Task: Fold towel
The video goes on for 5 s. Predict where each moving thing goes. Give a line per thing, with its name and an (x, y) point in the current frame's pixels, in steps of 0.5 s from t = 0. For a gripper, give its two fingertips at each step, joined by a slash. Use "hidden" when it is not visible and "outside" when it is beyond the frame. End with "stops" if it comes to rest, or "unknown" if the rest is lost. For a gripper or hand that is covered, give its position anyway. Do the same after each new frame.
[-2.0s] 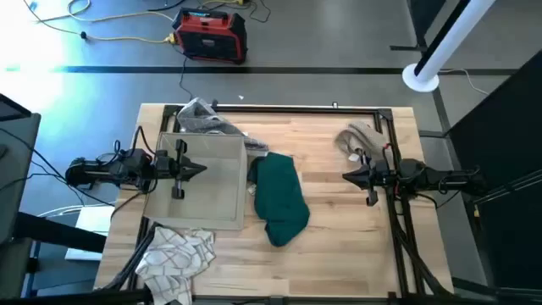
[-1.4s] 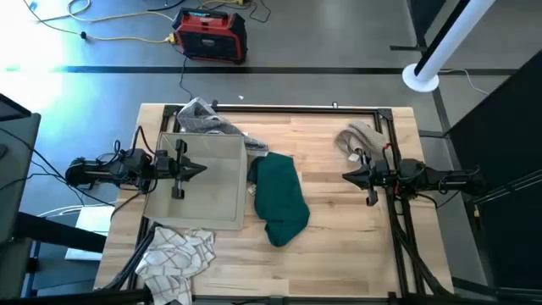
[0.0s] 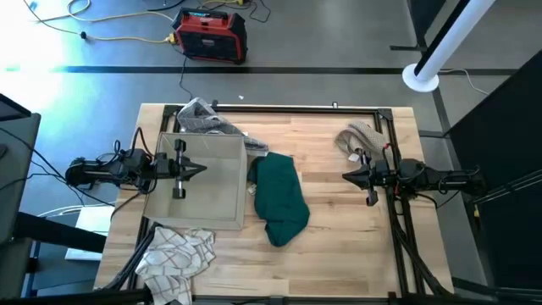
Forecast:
beige fabric box: (196, 180) (196, 180) (196, 180) (196, 181) (195, 181) (194, 181) (196, 175) (203, 174) (210, 170) (241, 151) (272, 133)
left gripper: (207, 169)/(207, 167) (203, 162)/(203, 160) (190, 130)/(188, 128) (191, 103)/(190, 101) (204, 86)/(202, 85) (235, 114)/(233, 111) (215, 132)/(213, 120) (213, 134)/(212, 122) (218, 129)/(218, 127) (234, 115)/(233, 113) (249, 101)/(249, 99)
right gripper: (342, 177)/(342, 175) (344, 174)/(344, 171) (353, 152)/(354, 150) (361, 117)/(362, 114) (329, 117)/(329, 114) (322, 114)/(323, 112) (324, 116)/(324, 114) (325, 124)/(325, 121) (324, 126)/(324, 124) stops

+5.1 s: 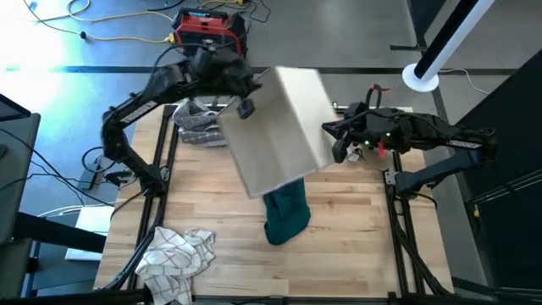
dark green towel: (282, 197) (274, 206) (267, 209) (267, 210) (267, 210) (267, 210) (267, 210) (266, 211) (264, 212) stops
grey plaid towel: (213, 125) (215, 128) (216, 131) (216, 131) (216, 131) (216, 131) (216, 131) (213, 132) (210, 146) (206, 168) (208, 185)
left gripper: (252, 98)/(252, 96) (263, 98)/(263, 96) (270, 97)/(268, 92) (241, 107)/(238, 95) (223, 122)/(220, 108) (218, 134)/(216, 119) (217, 141)/(214, 127) (214, 141)/(213, 134) (208, 147)/(208, 144) (201, 160)/(201, 157) (201, 180)/(202, 176)
right gripper: (322, 127)/(322, 125) (302, 148)/(313, 137) (308, 151)/(318, 135) (314, 156)/(318, 134) (317, 157)/(316, 135) (317, 154)/(314, 138) (317, 153)/(313, 139) (316, 153)/(314, 139) (314, 152)/(316, 136) stops

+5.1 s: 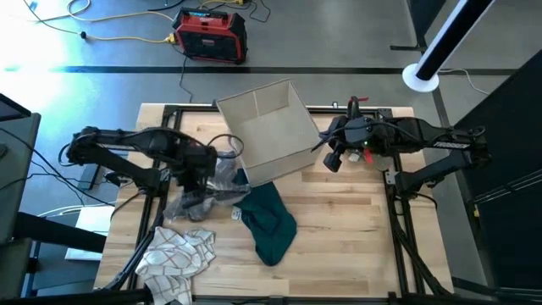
beige fabric box: (271, 132) (271, 132) (271, 132) (271, 127) (273, 113) (275, 107) (278, 113) stops
grey plaid towel: (208, 188) (210, 199) (212, 203) (213, 203) (213, 202) (213, 202) (213, 202) (213, 202) (214, 202) (215, 200) (195, 193)
left gripper: (202, 184)/(202, 180) (207, 194)/(209, 186) (207, 191)/(211, 179) (215, 188)/(216, 174) (219, 185)/(220, 170) (222, 184)/(222, 169) (222, 184)/(222, 169) (220, 192)/(222, 177) (219, 203)/(222, 190) (222, 203)/(224, 200) (205, 186)/(207, 182)
right gripper: (311, 151)/(318, 134) (318, 135)/(316, 117) (307, 122)/(312, 110) (306, 113)/(312, 108) (311, 103)/(314, 102) (311, 100)/(315, 100) (312, 99)/(319, 98) (329, 103)/(333, 95) (350, 115)/(346, 100) (345, 128)/(342, 115) (363, 123)/(363, 119)

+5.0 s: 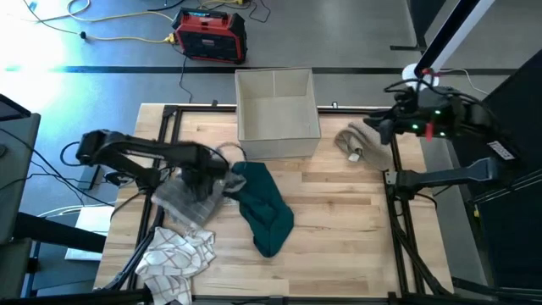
grey plaid towel: (195, 193) (191, 149) (197, 133) stops
left gripper: (205, 186)/(207, 182) (201, 142)/(201, 139) (204, 125)/(200, 118) (209, 145)/(205, 133) (212, 180)/(212, 166) (210, 208)/(213, 193) (200, 226)/(205, 213) (197, 233)/(202, 220) stops
right gripper: (363, 123)/(363, 119) (364, 120)/(364, 118) (363, 123)/(363, 120) (349, 143)/(349, 137) (324, 176)/(326, 164) (301, 202)/(303, 187) (279, 218)/(280, 202) (269, 224)/(268, 208) (266, 221)/(266, 205) (268, 216)/(269, 200) (270, 216)/(270, 204)

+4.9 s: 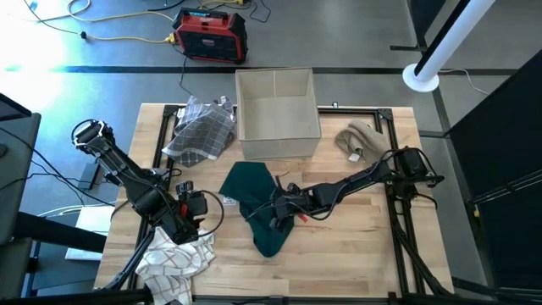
dark green towel: (259, 205) (259, 205) (264, 229) (270, 241) (274, 242) (274, 242) (273, 239) (271, 237) (269, 237) (274, 213) (273, 199)
left gripper: (199, 232)/(205, 219) (202, 230)/(207, 215) (211, 232)/(218, 218) (227, 230)/(230, 215) (244, 232)/(244, 217) (255, 234)/(255, 224) (257, 225)/(257, 222) (254, 219)/(254, 216) (249, 214)/(249, 212) (228, 193)/(228, 191) (214, 190)/(214, 187)
right gripper: (271, 217)/(271, 202) (268, 214)/(268, 211) (268, 215)/(268, 212) (274, 222)/(274, 218) (276, 227)/(275, 224) (276, 227)/(275, 224) (276, 227)/(275, 224) (277, 224)/(276, 221) (278, 218)/(277, 214) (290, 185)/(290, 182) (300, 178)/(300, 174)

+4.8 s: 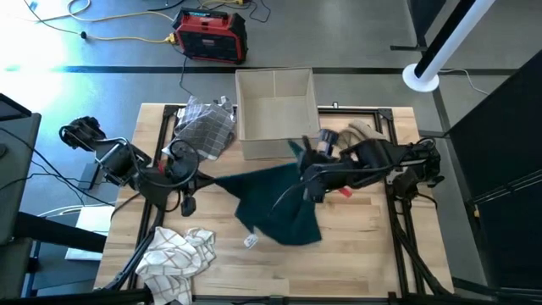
dark green towel: (277, 199) (268, 199) (264, 202) (263, 204) (262, 205) (262, 206) (261, 206) (266, 200) (274, 188) (282, 176) (284, 213)
left gripper: (215, 180)/(215, 178) (211, 203)/(211, 201) (210, 219)/(210, 217) (211, 224)/(211, 222) (212, 225)/(212, 223) (211, 227)/(211, 224) (210, 228)/(210, 226) (211, 215)/(211, 213) (214, 193)/(214, 191) (216, 171)/(216, 169) (207, 199)/(207, 196)
right gripper: (298, 165)/(298, 162) (304, 197)/(303, 193) (310, 216)/(309, 213) (313, 221)/(310, 214) (311, 219)/(307, 211) (308, 217)/(306, 211) (305, 214)/(304, 210) (313, 206)/(313, 202) (329, 192)/(329, 189) (346, 179)/(346, 176) (360, 212)/(360, 210)

